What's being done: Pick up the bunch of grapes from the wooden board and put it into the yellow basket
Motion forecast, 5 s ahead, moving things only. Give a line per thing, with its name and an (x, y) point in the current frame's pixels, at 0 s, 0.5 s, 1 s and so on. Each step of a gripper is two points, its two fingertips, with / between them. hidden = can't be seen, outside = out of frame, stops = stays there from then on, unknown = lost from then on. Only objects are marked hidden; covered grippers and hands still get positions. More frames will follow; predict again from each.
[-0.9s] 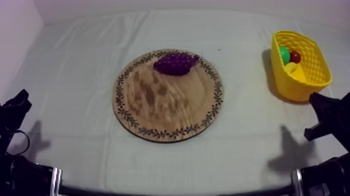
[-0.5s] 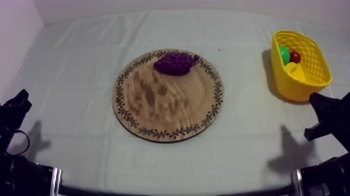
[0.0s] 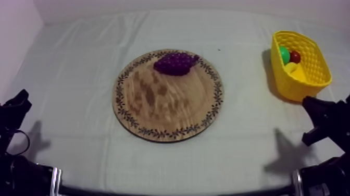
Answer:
purple bunch of grapes: (176, 64) (176, 64) (176, 64) (176, 64) (176, 64) (176, 64) (176, 64) (176, 64) (176, 64) (176, 59) (175, 50)
robot's right gripper: (307, 101)/(307, 101) (312, 80)/(312, 80) (302, 22)/(303, 22) (261, 5)/(261, 4) (214, 10)/(216, 1) (196, 27)/outside (190, 45)/(197, 14) (180, 63)/(186, 34) (178, 71)/(184, 45) (176, 71)/(181, 51) (177, 58)/(183, 40)

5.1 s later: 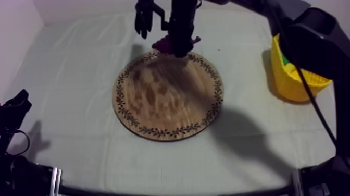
purple bunch of grapes: (174, 45) (172, 22) (215, 10) (289, 24) (322, 52) (314, 58) (305, 73) (302, 79) stops
robot's right gripper: (177, 54)/(183, 35) (177, 33)/(184, 9) (216, 23)/(227, 2) (289, 33)/(304, 21) (318, 59)/(335, 52) (307, 59)/(324, 54) (296, 60)/(320, 54) (304, 50)/(328, 44) (318, 49)/(334, 45) (323, 61)/(326, 60) (324, 85)/(324, 85)

